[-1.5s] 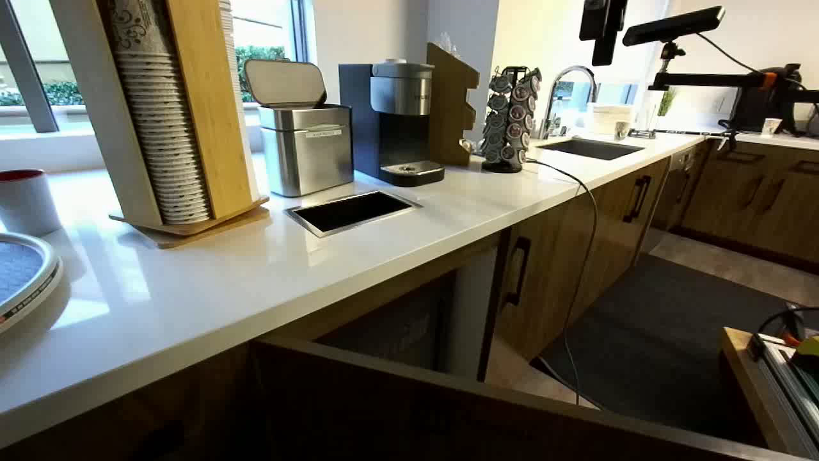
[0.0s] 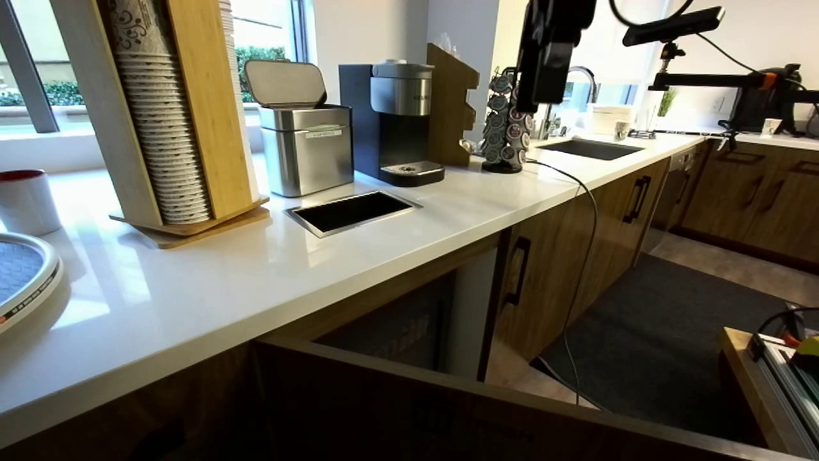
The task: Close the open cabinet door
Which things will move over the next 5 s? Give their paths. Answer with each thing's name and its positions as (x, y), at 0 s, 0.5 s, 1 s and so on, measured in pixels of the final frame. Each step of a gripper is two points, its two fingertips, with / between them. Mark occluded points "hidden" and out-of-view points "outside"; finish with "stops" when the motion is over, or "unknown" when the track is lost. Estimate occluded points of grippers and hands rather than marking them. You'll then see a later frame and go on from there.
dark wooden cabinet door: (448, 420) (448, 420) (448, 420) (448, 420) (448, 420) (448, 420) (448, 420) (449, 420) (460, 418) (475, 415) (472, 404)
gripper: (526, 113)/(546, 106) (515, 137)/(538, 137) (492, 226)/(506, 245) (471, 327)/(470, 365) (472, 342)/(469, 382) (486, 417)/(483, 442) (477, 433)/(477, 434) (479, 415)/(479, 416) (480, 405)/(480, 406) (477, 392)/(477, 393) (476, 369)/(476, 369)

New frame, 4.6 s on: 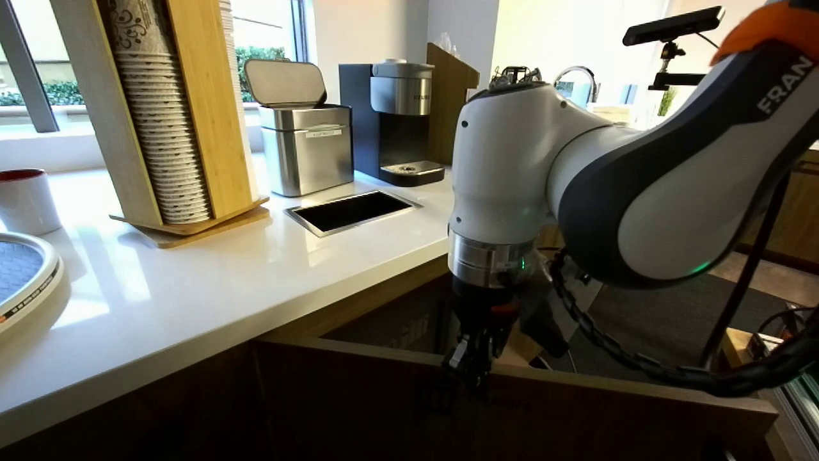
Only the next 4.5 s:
dark wooden cabinet door: (479, 414) (470, 401) (454, 388) (438, 381) (423, 376) (406, 371) (386, 366) stops
gripper: (477, 389)/(476, 389) (477, 363)/(477, 363) (495, 339)/(495, 339) (495, 325)/(495, 325) (495, 312)/(494, 312) (484, 286)/(484, 286) (474, 290)/(473, 290) (512, 327)/(506, 332) (607, 287)/(595, 317) (625, 212)/(621, 252)

